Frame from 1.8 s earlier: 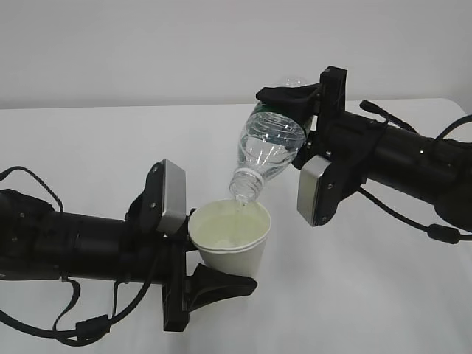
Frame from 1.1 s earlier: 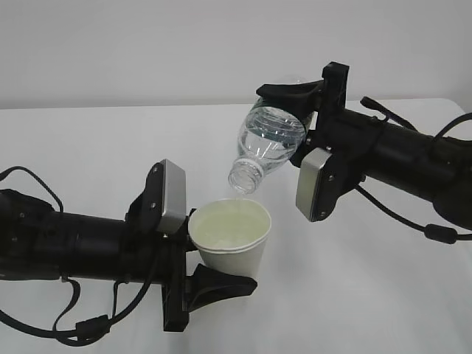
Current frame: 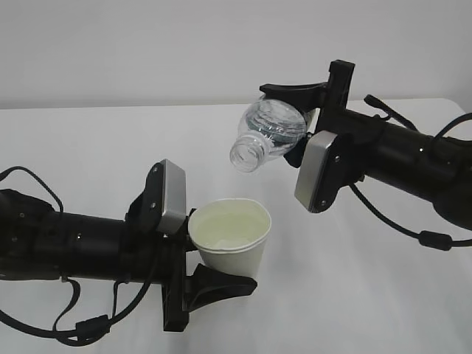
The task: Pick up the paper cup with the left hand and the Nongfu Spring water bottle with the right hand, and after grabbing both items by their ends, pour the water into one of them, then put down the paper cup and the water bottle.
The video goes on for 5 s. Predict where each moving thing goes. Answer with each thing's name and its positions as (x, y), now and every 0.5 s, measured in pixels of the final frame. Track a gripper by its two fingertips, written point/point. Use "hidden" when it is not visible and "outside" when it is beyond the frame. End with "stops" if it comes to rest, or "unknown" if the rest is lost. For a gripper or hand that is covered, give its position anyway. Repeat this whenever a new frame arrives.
clear water bottle with green label: (274, 125) (276, 121) (278, 117) (280, 113) (283, 105) (289, 90) (295, 82) (308, 76) (321, 71) (335, 65) (353, 59)
robot's right gripper: (260, 122)/(267, 90) (259, 122)/(268, 90) (258, 122)/(269, 90) (257, 122)/(270, 90) (258, 118)/(273, 87) (263, 110)/(281, 82) (266, 107)/(286, 84) (275, 99)/(296, 79) (292, 92)/(316, 75) (308, 87)/(333, 72) (328, 81)/(355, 68)

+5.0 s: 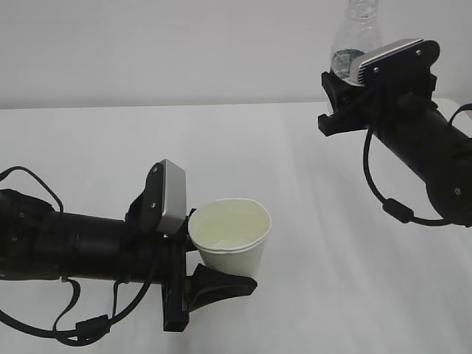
white paper cup: (230, 242) (230, 242) (230, 242) (230, 242) (230, 242) (231, 222) (228, 210) (226, 199) (220, 186) (198, 167) (176, 149)
clear water bottle with green label: (355, 59) (372, 57) (400, 57) (425, 59) (400, 102) (398, 103) (397, 103) stops
robot's left gripper: (242, 244)/(249, 277) (242, 244)/(249, 277) (242, 244)/(249, 277) (242, 244)/(249, 277) (242, 244)/(249, 276) (245, 226)/(254, 256) (245, 216)/(255, 245) (243, 210)/(254, 237) (235, 193)/(250, 216) (217, 174)/(234, 193) (191, 157)/(209, 172)
robot's right gripper: (329, 80)/(357, 68) (346, 79)/(375, 68) (364, 84)/(393, 74) (397, 84)/(427, 77) (375, 120)/(401, 114) (373, 121)/(399, 114) (370, 121)/(396, 114) stops

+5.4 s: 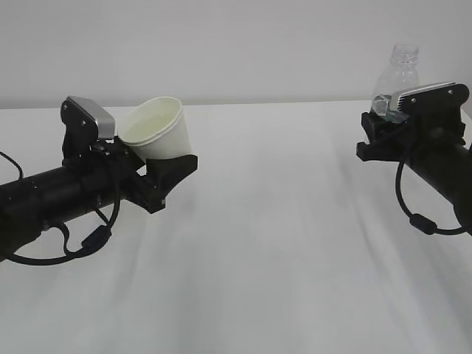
white paper cup: (159, 134) (142, 126) (126, 117) (109, 109) (91, 105) (73, 102) (57, 100) (41, 97) (28, 96) (24, 98) (27, 107)
robot's left gripper: (170, 147)/(189, 159) (148, 137)/(169, 147) (131, 128)/(153, 137) (114, 123)/(137, 131) (96, 120)/(120, 125) (76, 116)/(101, 121) (52, 114)/(79, 118) (38, 113)/(65, 116) (28, 113)/(57, 115) (24, 115)/(53, 116) (27, 124)/(55, 125)

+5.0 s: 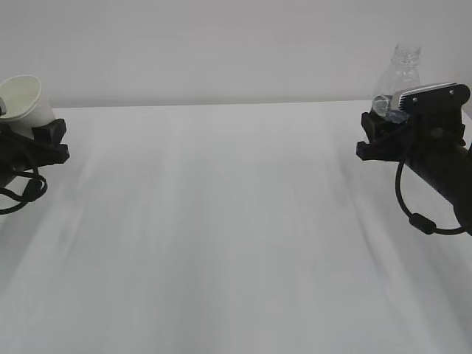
white paper cup: (27, 107) (24, 107) (27, 117) (27, 117) (34, 133) (34, 133) (36, 140) (36, 143) (39, 152) (42, 157) (45, 166)
robot's left gripper: (27, 124)/(55, 125) (23, 124)/(52, 124) (27, 133)/(55, 133) (27, 133)/(55, 134) (33, 148)/(60, 148) (33, 148)/(60, 148) (34, 155)/(61, 156) (35, 158)/(62, 158) (39, 167)/(65, 167) (41, 172)/(67, 172) (43, 180)/(69, 180)

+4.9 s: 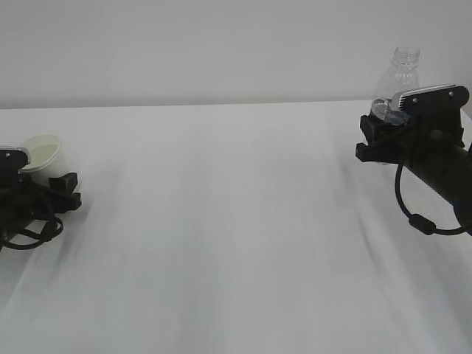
white paper cup: (44, 165) (51, 167) (52, 168) (47, 168) (48, 174) (48, 174) (48, 174) (42, 179) stops
robot's left gripper: (43, 179)/(69, 179) (49, 180)/(75, 181) (51, 180)/(77, 181) (44, 180)/(71, 180) (42, 180)/(73, 180) (40, 177)/(73, 177) (39, 174)/(73, 175) (31, 187)/(65, 188) (33, 189)/(71, 191) (22, 186)/(62, 187) (11, 204)/(52, 204)

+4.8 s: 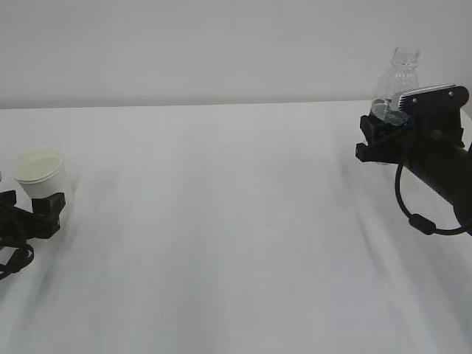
clear water bottle with green label: (393, 107) (393, 108) (393, 110) (389, 124) (384, 138) (381, 147) (379, 148) (369, 151) stops
robot's left gripper: (16, 199)/(57, 199) (2, 203)/(44, 203) outside/(38, 196) (38, 199)/(74, 206) (50, 202)/(83, 211) (39, 199)/(74, 205) (33, 198)/(68, 203) (33, 198)/(68, 203) (33, 198)/(68, 202) (29, 198)/(65, 201) (19, 196)/(56, 198)
robot's right gripper: (367, 124)/(392, 118) (367, 124)/(392, 118) (367, 126)/(392, 121) (366, 130)/(391, 125) (361, 153)/(384, 148) (358, 162)/(382, 158) (352, 163)/(376, 158) (343, 162)/(375, 153) (349, 168)/(381, 160) (352, 180)/(385, 171) (362, 179)/(397, 170)

